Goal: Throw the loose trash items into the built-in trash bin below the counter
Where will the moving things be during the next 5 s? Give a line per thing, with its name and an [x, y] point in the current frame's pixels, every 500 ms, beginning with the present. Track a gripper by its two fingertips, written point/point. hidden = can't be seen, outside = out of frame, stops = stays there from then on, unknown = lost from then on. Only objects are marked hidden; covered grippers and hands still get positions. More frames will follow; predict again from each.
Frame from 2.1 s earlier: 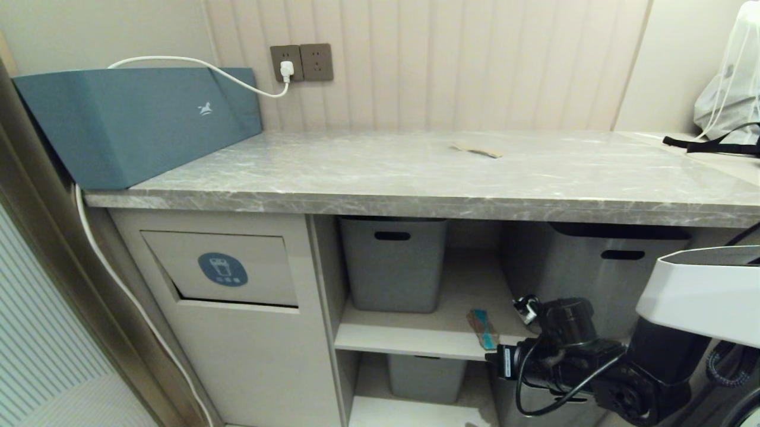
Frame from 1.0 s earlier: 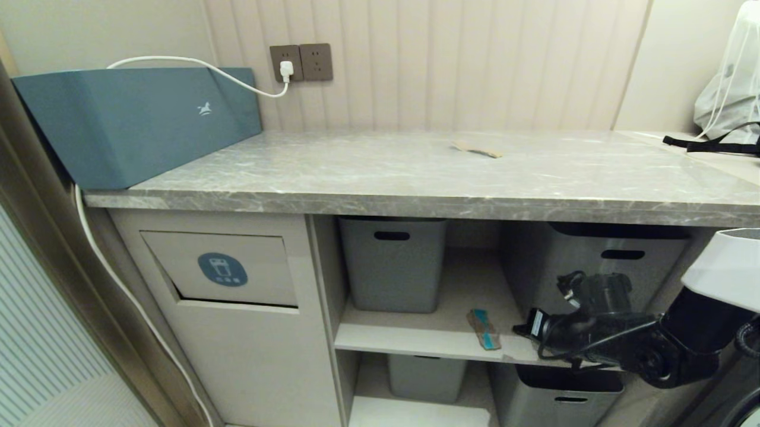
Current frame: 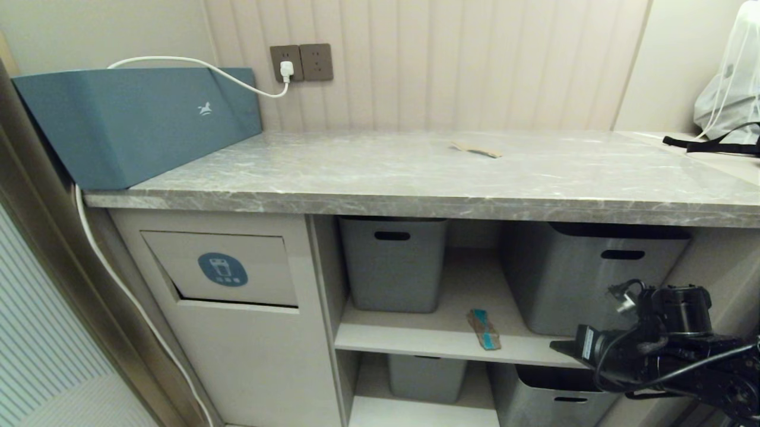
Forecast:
cardboard scrap with blue tape: [483, 329] [489, 329] [507, 330] [531, 331] stops
trash bin flap with blue sticker: [223, 268] [228, 270] [249, 271] [277, 271] stops
robot's right gripper: [547, 345]/[549, 346] [554, 354]/[556, 355] [561, 357]/[562, 357] [568, 354]/[569, 355] [561, 350]/[563, 351] [546, 344]/[554, 356] [547, 325]/[559, 357] [544, 317]/[556, 355] [541, 316]/[555, 356] [539, 314]/[553, 355] [536, 312]/[550, 352]

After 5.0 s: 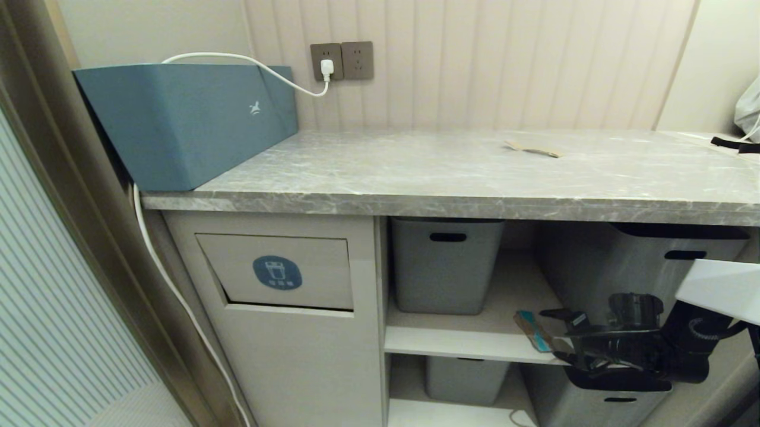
cardboard scrap with blue tape: [533, 331] [533, 331] [531, 329] [529, 327] [528, 326] [525, 323] [523, 322] [532, 327] [548, 351] [557, 371] [543, 375]
robot's right gripper: [536, 312]/[550, 352] [533, 310]/[546, 350] [532, 304]/[544, 343] [530, 306]/[542, 344] [528, 307]/[541, 345] [530, 319]/[536, 340] [532, 332]/[533, 333] [539, 332]/[540, 333] [565, 366]/[566, 368] [587, 391]/[588, 392] [580, 397]/[581, 395]

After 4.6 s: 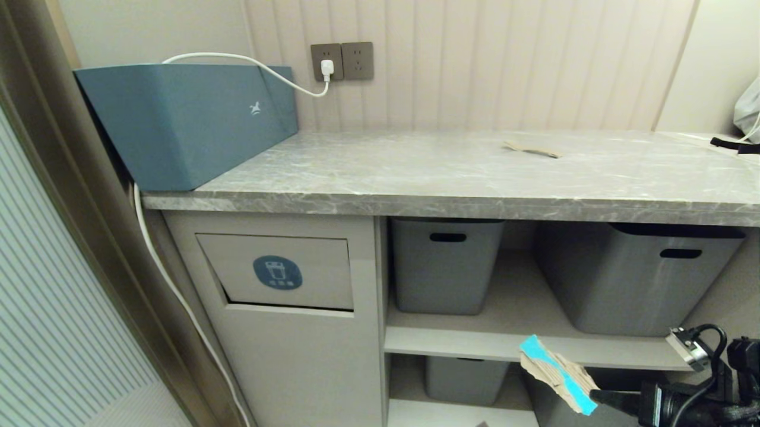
cardboard scrap with blue tape: [558, 374] [539, 375] [505, 387] [484, 355] [458, 340] [424, 367] [406, 382] [401, 386] [402, 390] [393, 391] [317, 359]
robot's left gripper: outside outside outside [4, 406]/[25, 418] [229, 341]/[252, 378] [330, 342]/[360, 384] [354, 353]/[387, 398] [359, 360]/[390, 402] [372, 380]/[373, 381] [369, 392]/[371, 394] [303, 364]/[305, 365]
robot's right gripper: [587, 393]/[588, 394] [577, 393]/[578, 391] [543, 401]/[544, 399] [522, 367]/[523, 365] [494, 348]/[495, 346] [463, 380]/[463, 378] [447, 386]/[448, 383] [441, 389]/[442, 386] [442, 399]/[443, 397] outside/[455, 398] [480, 379]/[491, 363]

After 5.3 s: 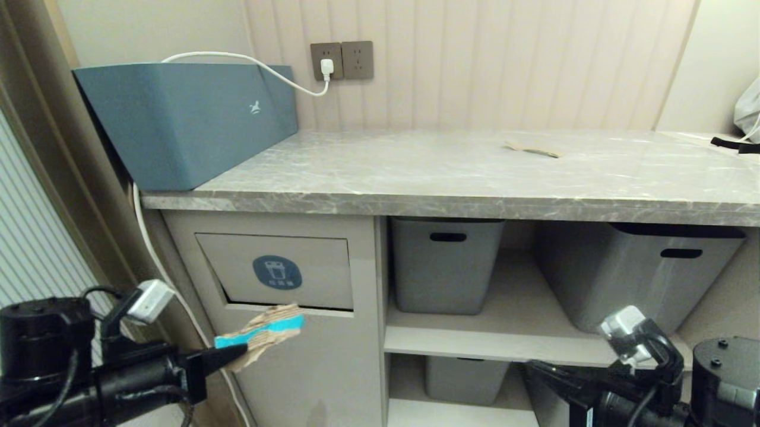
cardboard scrap with blue tape: [260, 333] [208, 317] [221, 314] [253, 305] [279, 291] [301, 287] [284, 292] [275, 290] [281, 289] [285, 294] hidden
robot's left gripper: [240, 346]/[241, 346] [172, 331]/[174, 330] [202, 323]/[203, 322] [239, 314]/[241, 314] [274, 309]/[275, 308] [294, 296]/[295, 295] [276, 305]/[277, 304] [263, 308]/[265, 307] [268, 287]/[269, 286] [258, 289]/[279, 279] [251, 292]/[282, 277]
robot's right gripper: [524, 365]/[525, 364] [634, 333]/[637, 333] outside outside outside outside outside stops

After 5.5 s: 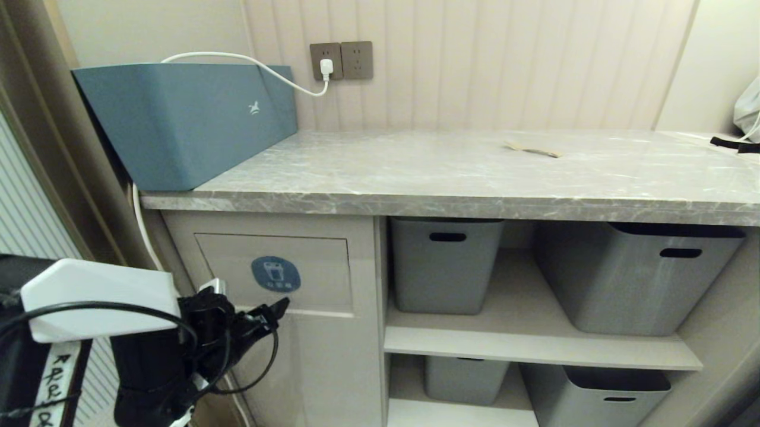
trash bin flap with blue sticker: [277, 273] [278, 272] [278, 272] [278, 272] [278, 272] [280, 269] [284, 263] [288, 256] [303, 234] [305, 230] [297, 231]
robot's left gripper: [247, 318]/[284, 300] [243, 325]/[244, 324] [180, 285]/[182, 285] [178, 311]/[179, 311] outside outside outside stops

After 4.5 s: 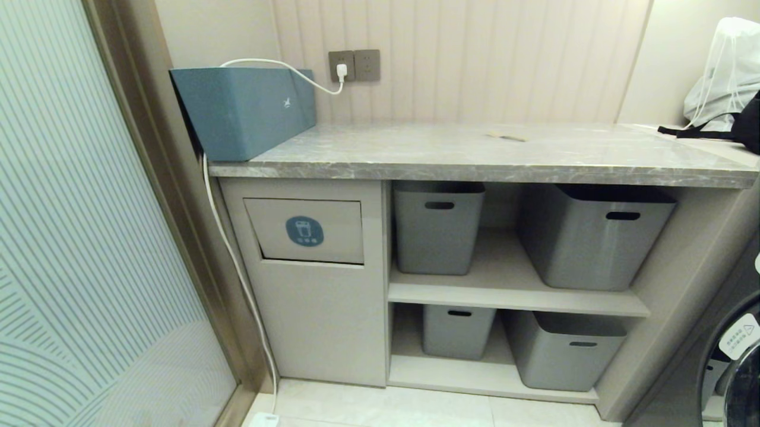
cardboard scrap with blue tape: hidden hidden hidden hidden hidden [294, 425] [291, 408] [288, 392] [286, 376] [284, 360] [282, 343]
trash bin flap with blue sticker: [305, 230] [295, 231] [273, 231] [263, 231] [260, 226] [247, 209] [228, 188] [208, 168] [177, 144] [140, 117] [101, 90]

